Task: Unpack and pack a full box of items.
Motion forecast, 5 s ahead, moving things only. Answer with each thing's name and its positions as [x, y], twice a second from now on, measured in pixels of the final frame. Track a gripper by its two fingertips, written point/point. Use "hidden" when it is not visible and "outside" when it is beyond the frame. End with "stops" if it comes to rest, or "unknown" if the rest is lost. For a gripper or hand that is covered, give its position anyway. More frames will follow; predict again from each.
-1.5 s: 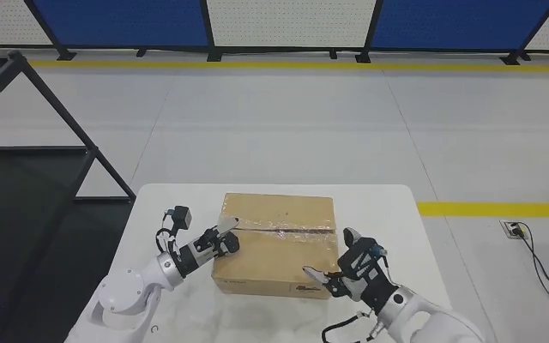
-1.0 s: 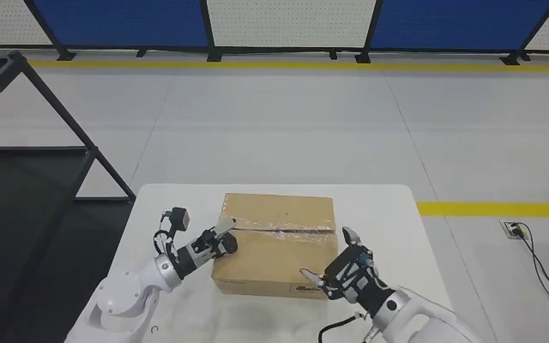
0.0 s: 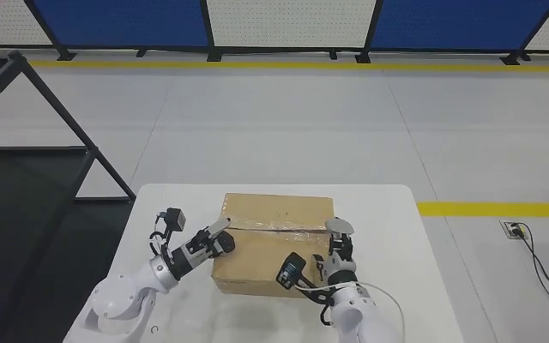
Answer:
robot's left gripper: [230, 239]/[227, 219] [228, 239]/[224, 218] [227, 238]/[222, 218] [227, 238]/[222, 218] [227, 238]/[222, 217] [226, 237]/[220, 217] [224, 236]/[218, 215] [217, 226]/[201, 200] [219, 218]/[202, 188] [224, 221]/[213, 189] [226, 220]/[215, 188]
robot's right gripper: [314, 257]/[338, 216] [307, 254]/[329, 213] [311, 244]/[338, 207] [314, 247]/[342, 211] [319, 244]/[339, 210] [324, 224]/[325, 224] [329, 226]/[330, 225] [331, 228]/[332, 227] [328, 232]/[328, 231] stops

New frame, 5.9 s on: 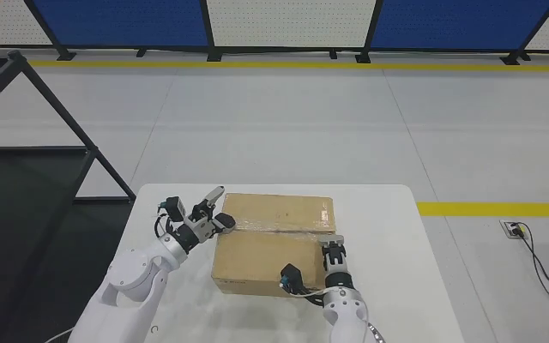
robot's right gripper: [329, 234]/[329, 234] [330, 237]/[330, 232] [339, 255]/[340, 218] [325, 252]/[354, 210] [309, 242]/[333, 210] [309, 223]/[309, 222] [273, 220]/[274, 220] [281, 221]/[281, 221] [290, 225]/[290, 225] [308, 224]/[308, 224] [328, 226]/[328, 225]

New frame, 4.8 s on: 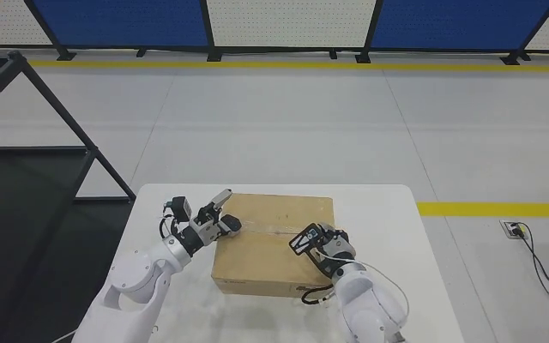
robot's left gripper: [236, 222]/[228, 189] [238, 224]/[229, 191] [235, 223]/[223, 192] [237, 226]/[227, 194] [235, 220]/[220, 190] [234, 222]/[216, 195] [228, 215]/[202, 190] [228, 217]/[204, 192] [213, 212]/[182, 190] stops
robot's right gripper: [320, 225]/[320, 225] [331, 222]/[331, 221] [311, 229]/[311, 229] [310, 235]/[310, 235] [308, 229]/[308, 229] [299, 239]/[323, 221] [297, 226]/[305, 222] [285, 228]/[285, 228] [258, 220]/[259, 220] [251, 222]/[251, 222] [258, 225]/[258, 225]

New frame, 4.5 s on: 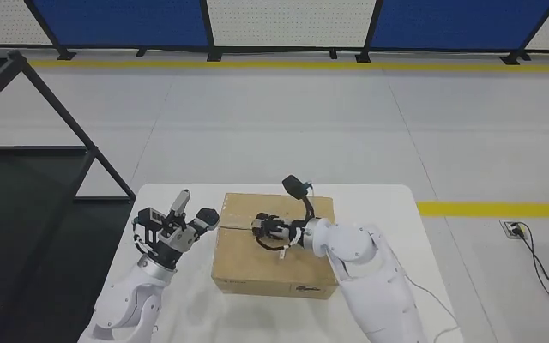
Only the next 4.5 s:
robot's left gripper: [214, 213]/[184, 191] [213, 212]/[182, 189] [216, 212]/[186, 190] [218, 213]/[189, 190] [223, 212]/[195, 189] [227, 212]/[201, 189] [249, 224]/[241, 194] [236, 223]/[227, 192] [207, 209]/[184, 180] [180, 195]/[129, 177]
robot's right gripper: [251, 222]/[251, 222] [258, 225]/[258, 225] [276, 228]/[276, 228] [297, 227]/[298, 228] [322, 227]/[322, 228] [336, 223]/[336, 223] [325, 224]/[325, 224] [323, 224]/[323, 224] [333, 221]/[333, 221] [356, 216]/[363, 226]

